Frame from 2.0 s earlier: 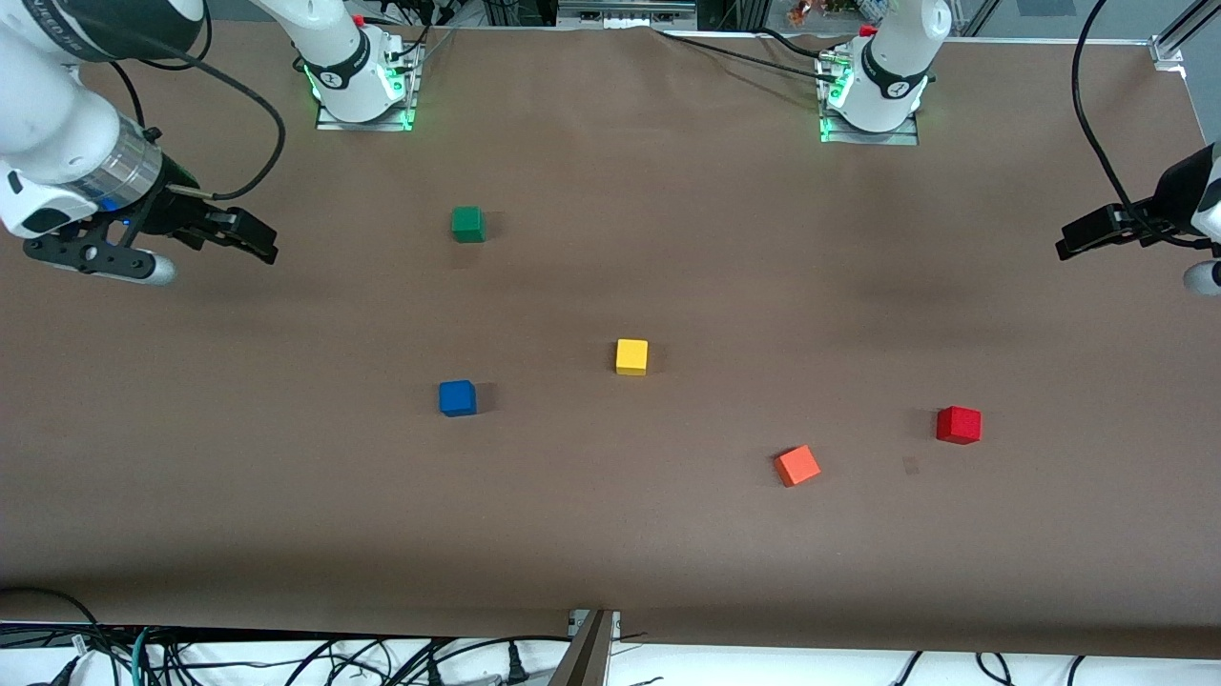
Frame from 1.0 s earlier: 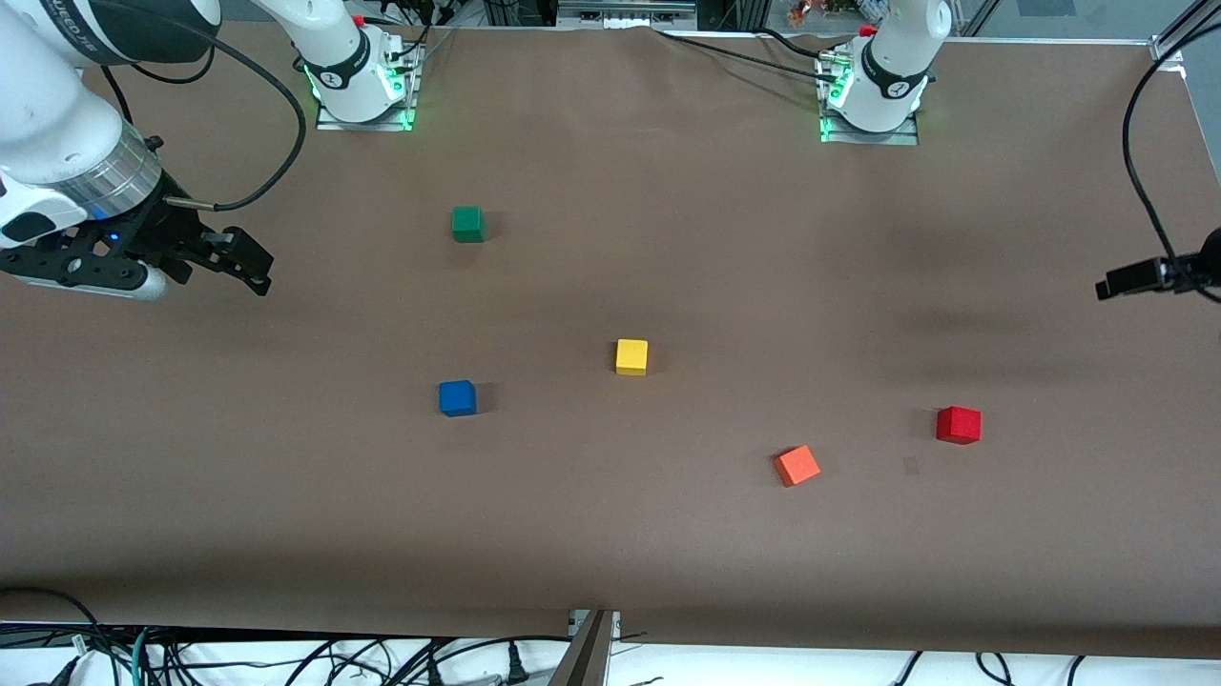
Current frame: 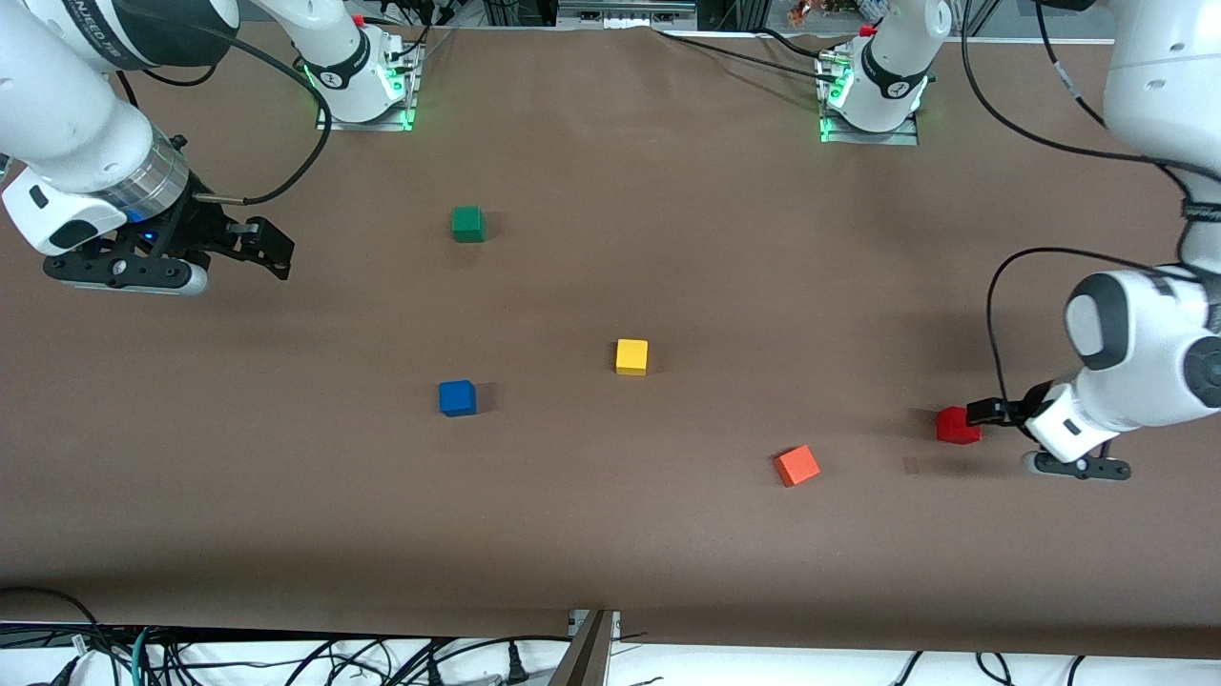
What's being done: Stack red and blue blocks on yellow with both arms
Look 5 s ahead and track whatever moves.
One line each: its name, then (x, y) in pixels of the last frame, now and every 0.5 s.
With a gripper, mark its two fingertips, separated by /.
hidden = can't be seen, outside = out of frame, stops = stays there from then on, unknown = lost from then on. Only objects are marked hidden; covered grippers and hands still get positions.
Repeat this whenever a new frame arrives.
red block: (960, 425) (960, 425) (949, 428) (895, 428) (836, 421) hidden hidden hidden (631, 347) stops
robot's left gripper: (971, 420)/(1025, 425) (936, 422)/(986, 429) (933, 419)/(963, 424) (889, 427)/(918, 432) (759, 395)/(790, 395) (647, 359)/(678, 356) (630, 353)/(661, 350) (620, 343)/(650, 342) (614, 340)/(644, 339) (604, 342)/(650, 342) (670, 366)/(731, 363)
robot's right gripper: (209, 267)/(282, 273) (222, 266)/(295, 270) (222, 267)/(296, 271) (246, 275)/(317, 277) (283, 302)/(351, 303) (325, 349)/(388, 343) (406, 387)/(460, 376) (426, 402)/(477, 393) (441, 404)/(472, 399) (443, 404)/(472, 399) (453, 398)/(483, 394)

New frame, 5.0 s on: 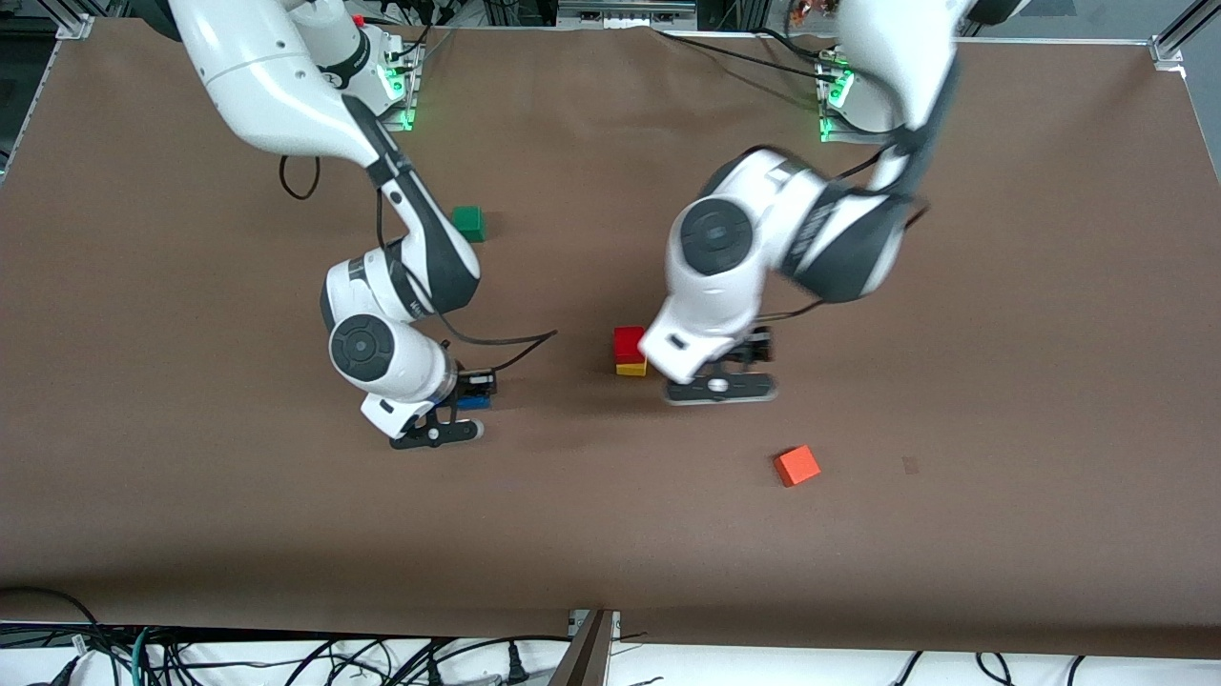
blue block: (471, 394) (553, 356) (605, 334) (628, 326) (630, 331) stops
robot's left gripper: (680, 368)/(742, 364) (883, 367)/(963, 358) (1025, 351)/(1103, 335) (1051, 330)/(1130, 314) (1063, 272)/(1140, 257) (1057, 272)/(1132, 259) (1054, 276)/(1129, 264) (1044, 282)/(1119, 270) stops
robot's right gripper: (455, 395)/(486, 391) (539, 352)/(572, 350) (608, 309)/(641, 309) (611, 324)/(644, 323) (610, 331)/(642, 330) (614, 337)/(646, 336) (614, 340)/(646, 338) (610, 340)/(651, 337) (601, 337)/(658, 334) (502, 325)/(568, 326) (359, 251)/(431, 246)

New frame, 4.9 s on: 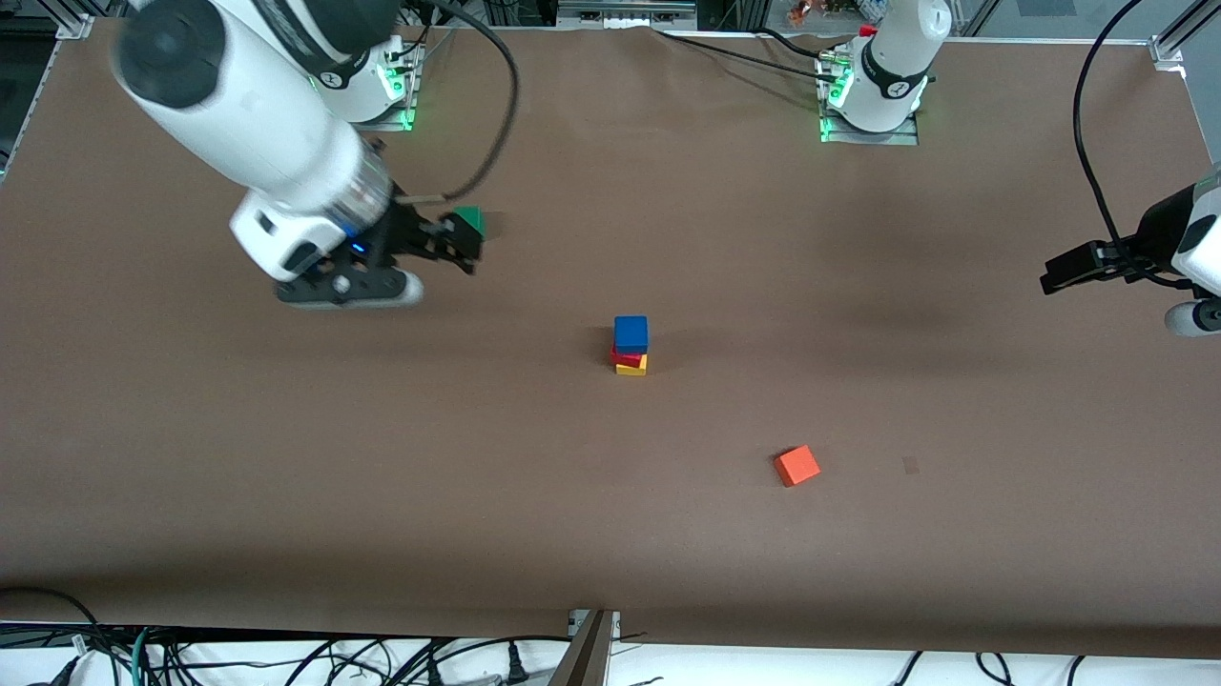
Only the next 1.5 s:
robot's right gripper: (392, 268)/(464, 265) (264, 223)/(335, 215) (205, 230)/(279, 221) (201, 234)/(277, 224)

